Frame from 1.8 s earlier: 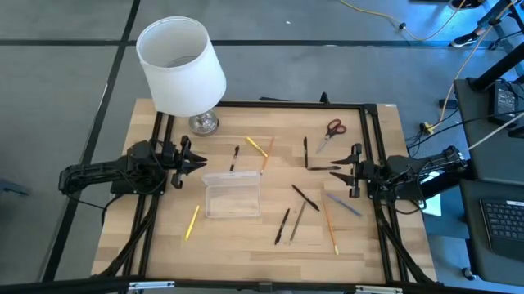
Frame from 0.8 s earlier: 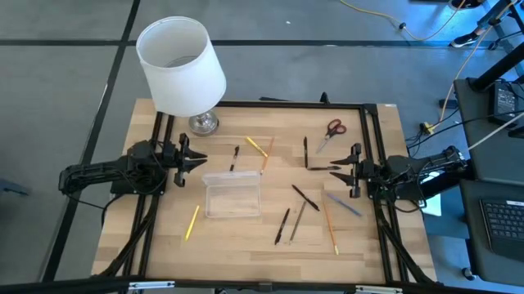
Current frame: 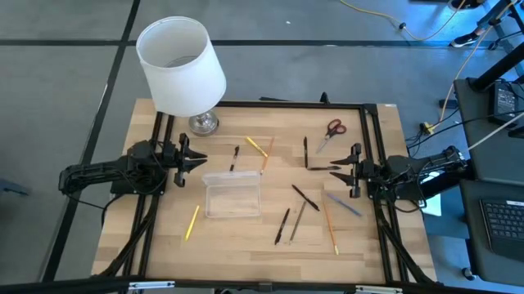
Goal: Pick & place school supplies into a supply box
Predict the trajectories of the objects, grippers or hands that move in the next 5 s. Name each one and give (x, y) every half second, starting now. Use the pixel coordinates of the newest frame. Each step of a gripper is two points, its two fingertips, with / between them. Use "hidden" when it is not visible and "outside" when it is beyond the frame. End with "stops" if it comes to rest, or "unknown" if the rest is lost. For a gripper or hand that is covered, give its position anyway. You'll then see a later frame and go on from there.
robot's left gripper: (208, 157)/(207, 160) (208, 157)/(207, 160) (208, 157)/(207, 160) (208, 157)/(207, 160) (208, 157)/(207, 160) (204, 154)/(204, 158) (201, 154)/(199, 163) (205, 155)/(203, 165) (206, 152)/(205, 162) (210, 155)/(209, 164) (197, 170)/(198, 178)

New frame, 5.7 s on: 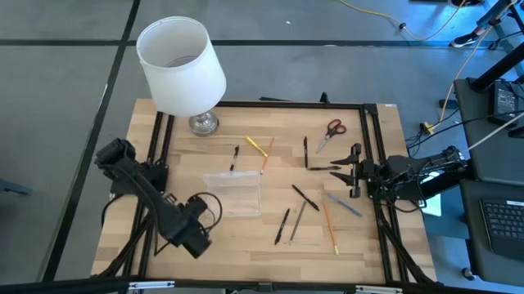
robot's left gripper: (184, 215)/(190, 221) (183, 220)/(190, 224) (184, 217)/(190, 222) (181, 220)/(192, 229) (178, 230)/(190, 236) (181, 230)/(192, 237) (183, 228)/(194, 235) (186, 229)/(192, 234) (186, 231)/(189, 234) (178, 228)/(181, 230) (178, 232)/(180, 234)

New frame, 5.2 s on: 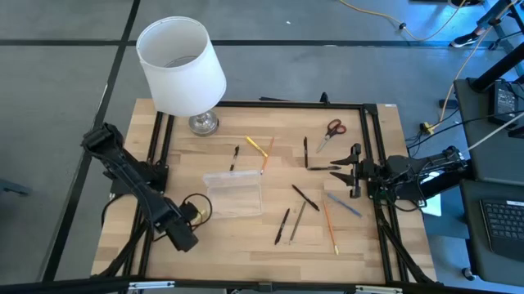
yellow pen: (192, 220) (204, 211) (217, 203) (228, 201) (230, 205) stops
robot's left gripper: (182, 232)/(183, 234) (192, 229)/(193, 231) (217, 205)/(218, 207) (221, 203)/(222, 206) (220, 207)/(221, 211) (220, 207)/(221, 211) (219, 205)/(221, 213) (224, 207)/(225, 215) (224, 223)/(223, 233) (195, 191)/(199, 201) (188, 163)/(192, 171)

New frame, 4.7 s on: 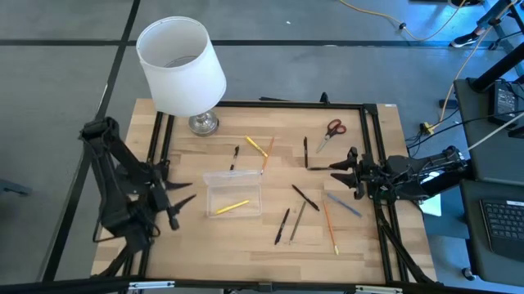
robot's left gripper: (193, 183)/(196, 192) (188, 157)/(191, 165) (188, 155)/(191, 163) (188, 158)/(192, 165) (189, 159)/(192, 166) (189, 159)/(192, 166) (189, 161)/(193, 168) (196, 195)/(196, 203) (202, 204)/(197, 214) (193, 180)/(188, 190) (194, 191)/(189, 200)
robot's right gripper: (331, 174)/(330, 166) (331, 174)/(330, 166) (331, 174)/(330, 166) (332, 174)/(331, 165) (324, 176)/(323, 166) (297, 201)/(295, 191) (280, 217)/(276, 208) stops

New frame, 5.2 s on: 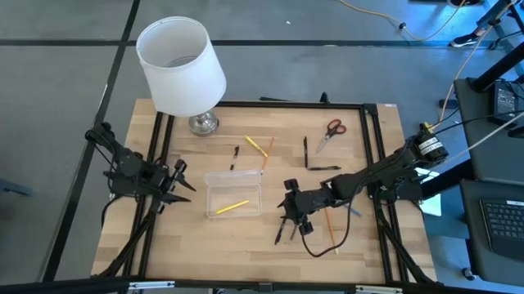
black pen: (282, 226) (282, 226) (282, 226) (282, 226) (283, 226) (283, 224) (277, 219) (253, 209) (239, 202) stops
robot's right gripper: (281, 217)/(278, 208) (285, 226)/(279, 219) (284, 238)/(278, 231) (282, 240)/(275, 233) (282, 235)/(279, 231) (281, 233)/(279, 231) (273, 226)/(271, 223) (243, 209)/(243, 206) (231, 206)/(231, 203) stops

